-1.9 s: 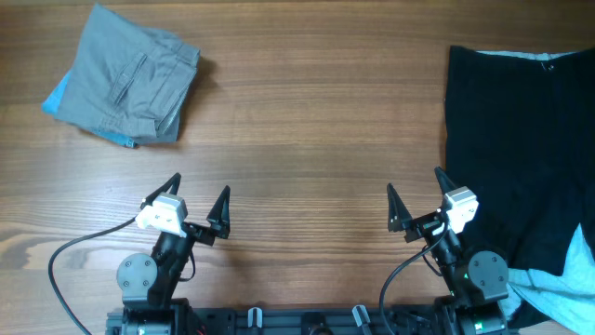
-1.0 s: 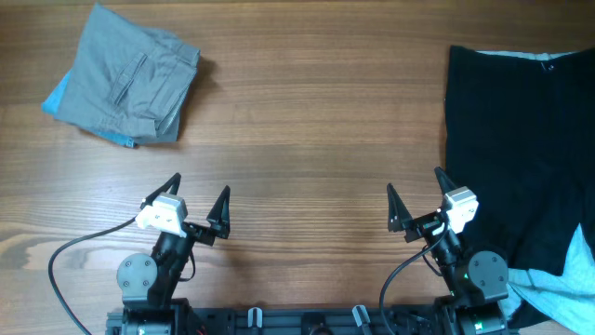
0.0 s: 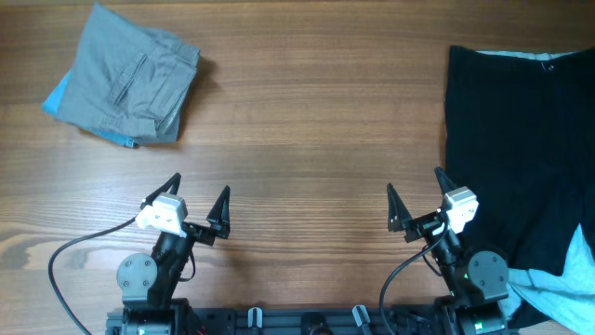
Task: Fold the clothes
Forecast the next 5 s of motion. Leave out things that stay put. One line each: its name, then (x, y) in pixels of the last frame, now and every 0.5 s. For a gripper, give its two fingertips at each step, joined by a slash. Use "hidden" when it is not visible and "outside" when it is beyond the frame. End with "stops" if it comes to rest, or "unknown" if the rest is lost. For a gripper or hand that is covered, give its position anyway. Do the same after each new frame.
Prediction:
robot's left gripper: (180, 175)/(226, 187) (180, 175)/(226, 187) (180, 175)/(226, 187) (180, 175)/(226, 187) (180, 175)/(226, 187) (185, 173)/(229, 188) (145, 174)/(198, 175) (156, 146)/(205, 136) (164, 152)/(210, 141) stops
robot's right gripper: (389, 185)/(435, 169) (389, 185)/(435, 169) (389, 185)/(435, 169) (389, 185)/(435, 169) (389, 185)/(435, 169) (387, 186)/(430, 167) (384, 190)/(427, 169) (364, 127)/(405, 117) (438, 80)/(479, 95) (443, 85)/(474, 99) (451, 101)/(457, 103)

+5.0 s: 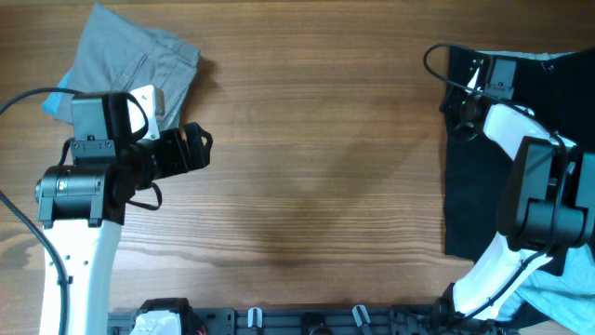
black shorts: (535, 158) (535, 158) (535, 158) (534, 156) (459, 158) (418, 175) (417, 175) (416, 175) (346, 174) (293, 173) (293, 173)
robot's left gripper: (165, 150)/(210, 139) (165, 150)/(209, 139) (165, 150)/(209, 139) (168, 155)/(211, 145) (158, 137)/(207, 129) (177, 126)/(218, 125) (258, 138)/(289, 147) (265, 142)/(278, 146) (194, 153)/(194, 153) (160, 136)/(172, 132) (254, 97)/(254, 97)
robot's right gripper: (451, 101)/(457, 103) (437, 100)/(464, 107) (459, 105)/(459, 105) (494, 68)/(494, 68) (282, 159)/(297, 147) (331, 131)/(370, 120) (407, 122)/(450, 127) (398, 129)/(441, 136) (398, 134)/(441, 142) (408, 135)/(449, 151) (402, 136)/(445, 152)

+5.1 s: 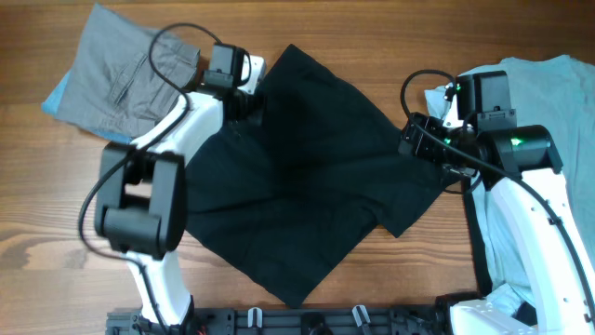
black shorts: (293, 173) (271, 163) (246, 154) (246, 154) (253, 152) (282, 154) stops
folded grey shorts: (127, 80) (127, 80) (105, 80) stops
folded bright blue garment: (108, 100) (108, 100) (87, 97) stops
robot's left gripper: (259, 105)/(259, 105) (210, 99)/(210, 99) (173, 103)/(180, 100) (145, 102)/(174, 93) (124, 159)/(156, 148) (125, 176)/(167, 159) (121, 236)/(146, 208) (115, 237)/(139, 206) (116, 236)/(140, 205) (124, 230)/(144, 201) (139, 221)/(161, 193)
robot's right gripper: (401, 137)/(444, 152) (400, 134)/(444, 149) (384, 152)/(423, 165) (333, 184)/(371, 186) (371, 187)/(371, 187) (412, 167)/(435, 172) (394, 179)/(434, 189) (350, 269)/(376, 273) (346, 278)/(363, 281) (355, 265)/(355, 265) (350, 254)/(351, 254)

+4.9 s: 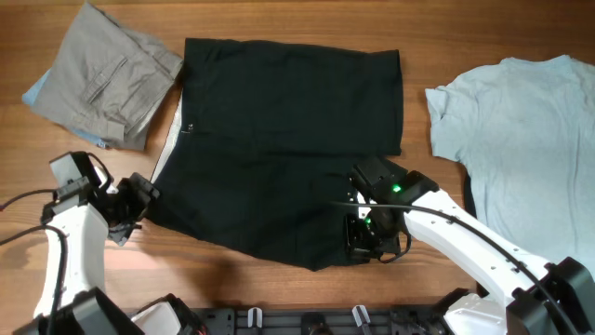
black shorts: (282, 152) (282, 152) (274, 149) (266, 151) (269, 149) (268, 146) (265, 143) (299, 134) (332, 125) (346, 121) (345, 123)
robot's left gripper: (135, 222)/(159, 192) (161, 204)/(161, 204) (145, 192)/(146, 192) (110, 176)/(110, 176) (135, 110)/(135, 110) (135, 91)/(156, 75) (154, 143)/(186, 118) (175, 150)/(199, 133) (166, 141)/(195, 124) (175, 132)/(212, 123) (229, 123)/(255, 122)
robot's right gripper: (350, 254)/(351, 254) (351, 253)/(351, 253) (372, 231)/(373, 231) (397, 183)/(397, 183) (391, 137)/(392, 137) (368, 97)/(387, 102) (379, 109)/(419, 118) (361, 121)/(378, 123) (425, 82)/(432, 84) (399, 87)/(432, 98) (364, 105)/(398, 111)

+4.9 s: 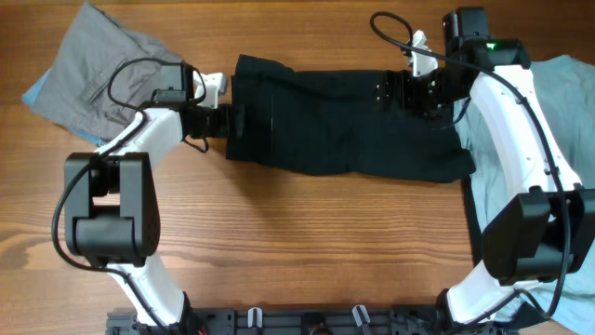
black shorts: (346, 121) (344, 133) (326, 140) (308, 147) (300, 157) (274, 155) (244, 143) (251, 148) (251, 147) (252, 146) (264, 161)
robot's left gripper: (221, 124)/(253, 122) (240, 152)/(240, 152) (199, 168)/(199, 168) (178, 168)/(208, 155) (216, 153)/(216, 153) (160, 129)/(160, 129) (230, 111)/(230, 111) (254, 132)/(300, 129) (185, 111)/(229, 99) (205, 127)/(205, 127) (204, 137)/(209, 135)
robot's right gripper: (365, 104)/(399, 110) (365, 109)/(399, 114) (388, 166)/(394, 168) (409, 194)/(412, 195) (411, 194)/(412, 195) (415, 190)/(415, 190) (416, 187)/(416, 187) (416, 187)/(417, 188) (358, 164)/(366, 166) (290, 125)/(290, 125) (302, 185)/(303, 185)

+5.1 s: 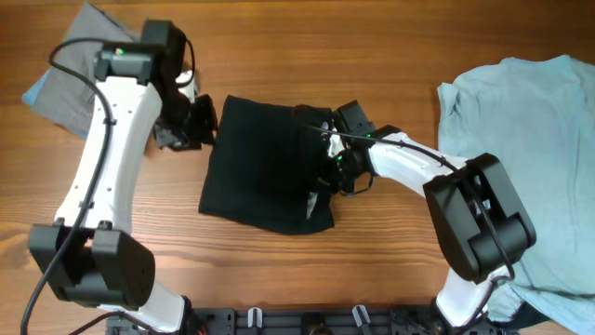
black shorts: (268, 167) (276, 167) (268, 143) (266, 143) (267, 143) (275, 141) (264, 155) (246, 159) (242, 159) (250, 155) (260, 149)
robot's left gripper: (203, 146)/(214, 143) (234, 198)/(234, 198) (217, 130)/(217, 130) (210, 112)/(232, 96) (201, 187)/(236, 165) (232, 163)/(254, 138) (235, 176)/(236, 176) (202, 186)/(220, 158) (212, 194)/(230, 165) (226, 161)/(230, 155) (238, 153)/(238, 152)
robot's right gripper: (307, 188)/(307, 188) (324, 156)/(328, 157) (325, 145)/(332, 147) (320, 158)/(320, 158) (326, 175)/(327, 175) (326, 175)/(326, 175) (330, 165)/(330, 165) (302, 143)/(302, 143) (290, 158)/(290, 158) (290, 160)/(290, 160) (317, 169)/(317, 169)

